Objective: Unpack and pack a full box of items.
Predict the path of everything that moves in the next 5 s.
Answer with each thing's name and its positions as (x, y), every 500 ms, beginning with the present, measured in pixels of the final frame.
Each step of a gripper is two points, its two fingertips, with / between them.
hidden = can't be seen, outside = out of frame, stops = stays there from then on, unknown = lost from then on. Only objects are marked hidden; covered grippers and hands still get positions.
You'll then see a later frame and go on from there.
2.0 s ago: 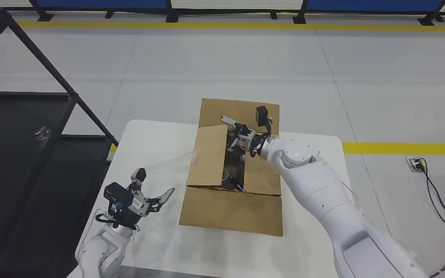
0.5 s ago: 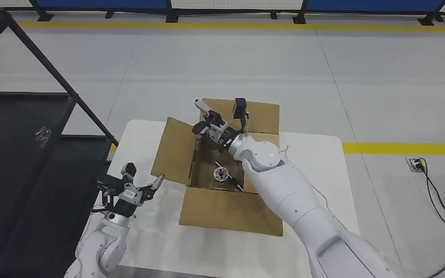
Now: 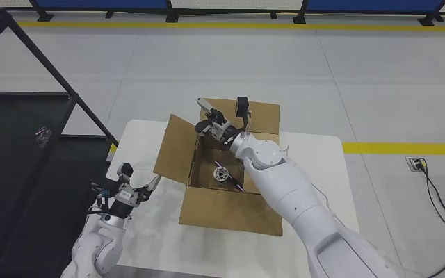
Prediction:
robot's left gripper: (123, 164)/(161, 177) (124, 163)/(163, 179) (123, 161)/(163, 180) (99, 170)/(141, 181) (97, 171)/(139, 182) (99, 168)/(141, 179) (122, 158)/(162, 184) (200, 158)/(229, 197) (212, 159)/(241, 196) (233, 154)/(261, 189) (235, 156)/(263, 173)
robot's right gripper: (200, 98)/(199, 126) (208, 100)/(208, 125) (215, 104)/(211, 130) (176, 124)/(184, 149) (169, 132)/(180, 153) (168, 136)/(181, 156) (202, 111)/(200, 128) (280, 106)/(258, 114) (311, 110)/(289, 118) (330, 108)/(301, 114) (354, 116)/(321, 122)

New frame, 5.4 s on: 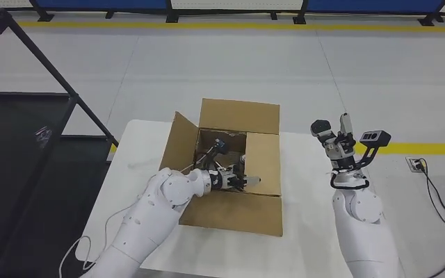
robot's left gripper: (237, 171)/(261, 180) (245, 170)/(264, 177) (253, 159)/(270, 170) (273, 154)/(291, 167) (288, 158)/(309, 174) (292, 167)/(316, 183) (292, 171)/(318, 185) (295, 165)/(320, 180) (282, 138)/(297, 157) (275, 134)/(289, 153) (199, 115)/(204, 128)
robot's right gripper: (348, 114)/(317, 122) (349, 118)/(318, 125) (351, 119)/(319, 125) (382, 128)/(343, 130) (408, 140)/(363, 139) (421, 146)/(374, 143) (420, 145)/(374, 143) (416, 138)/(372, 139) (394, 117)/(365, 126) (373, 113)/(351, 117) (270, 133)/(288, 118)

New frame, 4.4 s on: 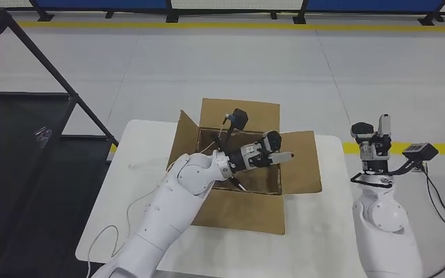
small spray can: hidden (245, 162) (245, 162) (245, 162) (244, 161) (252, 140) (330, 121) (329, 141) (328, 161) (327, 169) hidden
robot's left gripper: (277, 136)/(292, 156) (218, 113)/(225, 128) (161, 121)/(149, 133) stops
robot's right gripper: (389, 115)/(361, 124) (292, 125)/(304, 114) (227, 168)/(253, 143) (231, 170)/(257, 149) (236, 160)/(246, 154) (247, 137)/(255, 132) (326, 116)/(337, 115) (336, 153)/(346, 153) (329, 162)/(339, 161) (317, 163)/(341, 163) (300, 120)/(339, 112)

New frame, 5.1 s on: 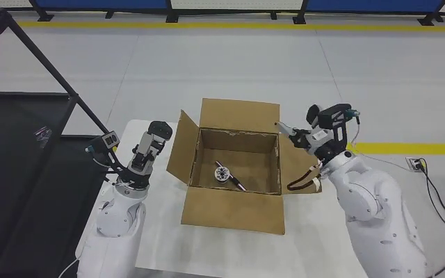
round metal hub: (221, 174) (221, 174) (221, 174) (221, 174) (214, 152) (267, 144) (330, 169) (329, 193) (325, 194) (324, 194) hidden
robot's left gripper: (164, 123)/(148, 135) (146, 128)/(128, 139) stops
robot's right gripper: (275, 125)/(313, 109) (209, 180)/(235, 156) (204, 184)/(231, 163) (211, 180)/(229, 167) (208, 156)/(218, 148) (260, 144)/(274, 138) (323, 167)/(338, 167) (323, 190)/(337, 191) (315, 192)/(335, 192) (330, 150)/(375, 150) (232, 155)/(264, 130)

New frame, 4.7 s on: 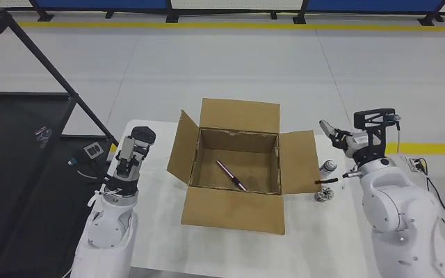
robot's left gripper: (146, 128)/(128, 139) (146, 128)/(128, 139) (146, 128)/(128, 139) (146, 128)/(128, 139) (146, 128)/(128, 139) (143, 128)/(124, 139) (130, 129)/(112, 139) (129, 131)/(111, 142) stops
robot's right gripper: (318, 123)/(369, 116) (219, 166)/(247, 143) (215, 157)/(243, 142) (215, 159)/(243, 143) (221, 183)/(249, 159) (224, 188)/(244, 173) (228, 184)/(242, 176) (230, 183)/(241, 177) (230, 183)/(241, 177) (221, 186)/(248, 173) (219, 186)/(248, 171)

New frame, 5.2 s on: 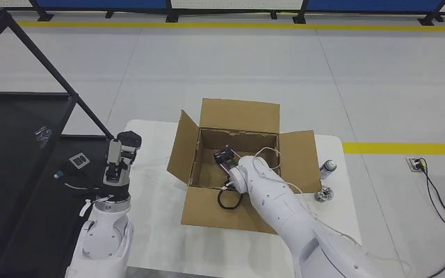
cardboard box: (237, 163) (237, 164) (236, 166) (234, 169) (234, 169) (234, 171) (235, 175) stops
metallic rod tool with black band: (234, 177) (234, 178) (234, 179) hidden (234, 175) (243, 172) (273, 161) (297, 181) (321, 200) (334, 212) (331, 214)
robot's left gripper: (131, 133)/(115, 142) (129, 135)/(113, 145) (130, 136)/(113, 147) (130, 136)/(114, 148) (137, 132)/(123, 143) (153, 130)/(142, 142) (169, 134)/(164, 147) (196, 129)/(197, 140) (207, 128)/(212, 139) (207, 130)/(214, 142) (205, 132)/(212, 145)
robot's right gripper: (224, 185)/(244, 175) (227, 187)/(238, 181) (233, 179)/(235, 178) (234, 177)/(235, 177) (230, 172)/(230, 172) (243, 179)/(243, 178) (279, 157)/(279, 157) (343, 195)/(343, 195) (336, 210)/(337, 210) (331, 208)/(339, 211) (345, 193)/(359, 200)

